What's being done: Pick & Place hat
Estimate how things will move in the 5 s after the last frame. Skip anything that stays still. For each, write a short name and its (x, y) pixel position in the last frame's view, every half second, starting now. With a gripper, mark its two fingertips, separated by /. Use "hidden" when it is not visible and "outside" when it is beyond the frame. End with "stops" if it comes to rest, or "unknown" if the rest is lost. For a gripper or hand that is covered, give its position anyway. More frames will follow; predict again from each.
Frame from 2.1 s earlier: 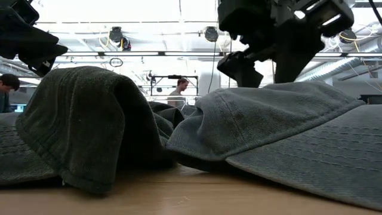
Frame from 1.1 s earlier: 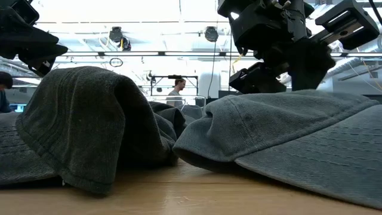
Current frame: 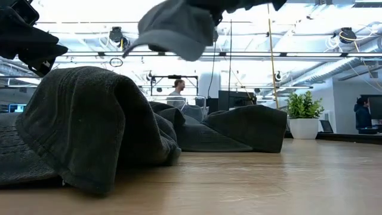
light gray baseball cap: (175, 29) (178, 58) (182, 87) (183, 84) (186, 89) (186, 94) (185, 98) (185, 101) (184, 102) (178, 106) (178, 105)
robot's right gripper: (190, 1)/(190, 1) (188, 47)/(188, 47) (185, 72)/(185, 72) (185, 68)/(185, 68) (188, 71)/(188, 71) (189, 77)/(189, 77) (192, 87)/(192, 87) (192, 68)/(197, 66) (203, 87)/(203, 87) (200, 99)/(200, 99) (200, 114)/(200, 114)

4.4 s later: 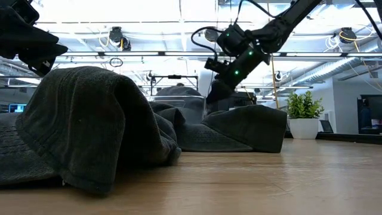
robot's right gripper: (204, 103)/(204, 103) (199, 110)/(199, 110) (196, 93)/(196, 93) (181, 81)/(181, 81) (185, 118)/(185, 118) (183, 83)/(183, 83) (201, 52)/(201, 52) (265, 84)/(254, 87) (310, 137)/(285, 120) (283, 150)/(264, 129) (249, 121)/(244, 102)

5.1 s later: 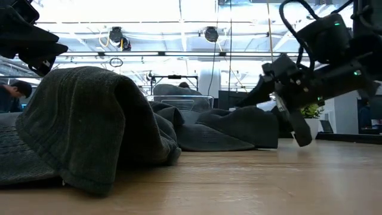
dark gray baseball cap: (225, 130) (209, 105) (213, 106) (225, 64) (218, 20) (206, 8) (190, 2) hidden hidden hidden hidden
dark gray baseball cap: (148, 128) (137, 125) (137, 127) (135, 130) stops
dark gray baseball cap: (76, 131) (66, 131) stops
robot's left gripper: (67, 49)/(59, 40) (67, 49)/(59, 39) (67, 49)/(59, 39) (68, 43)/(60, 31) (76, 34)/(71, 23) (88, 50)/(88, 36) (127, 44)/(123, 8) (178, 0)/outside outside outside outside
robot's right gripper: (247, 124)/(240, 106) (218, 79)/(218, 60) (222, 86)/(221, 82) (233, 33)/(233, 33) outside outside outside outside outside outside outside

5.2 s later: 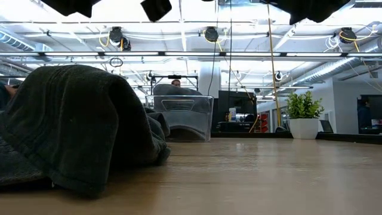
dark gray baseball cap: hidden (194, 2) (133, 9) (110, 61) hidden hidden hidden hidden hidden hidden hidden
robot's left gripper: outside outside (128, 2)/(128, 1) (100, 58)/(100, 58) (114, 82)/(114, 82) (115, 99)/(115, 98) (111, 97)/(111, 96) (97, 112)/(107, 104) (88, 114)/(105, 105) (84, 95)/(102, 92) (80, 93)/(98, 94)
robot's right gripper: outside (201, 21)/(200, 25) (210, 32)/(209, 39) (211, 35)/(210, 40) (211, 35)/(209, 39) (215, 44)/(213, 48) stops

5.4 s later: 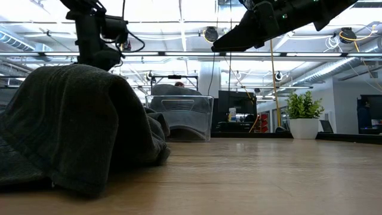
dark gray baseball cap: (135, 130) (136, 130) (137, 130) (137, 130) (132, 129) (124, 122) (143, 96) (168, 67) (193, 37) (192, 6) (195, 0)
dark gray baseball cap: (66, 131) (66, 131) (65, 131) (65, 131) (64, 131) (53, 130) (60, 134) (72, 139) (84, 143) (93, 140) (93, 140)
robot's left gripper: (92, 93)/(101, 92) (88, 116)/(88, 116) (95, 108)/(95, 108) (116, 82)/(123, 76) (117, 81)/(130, 70) (118, 81)/(130, 69) (119, 80)/(131, 68) (120, 80)/(132, 68) (126, 74)/(135, 57) (160, 39)/(163, 12) (188, 29)/outside
robot's right gripper: (216, 46)/(214, 50) (216, 46)/(214, 50) (216, 45)/(213, 49) (201, 70)/(193, 65) (177, 147)/(170, 127) (154, 115)/(157, 99) (144, 98)/(144, 82) (143, 82)/(143, 82) outside outside outside

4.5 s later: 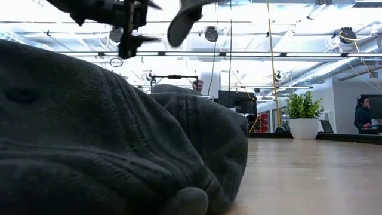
robot's left gripper: (160, 39)/(163, 12) (188, 29)/outside outside outside outside outside outside outside outside outside outside

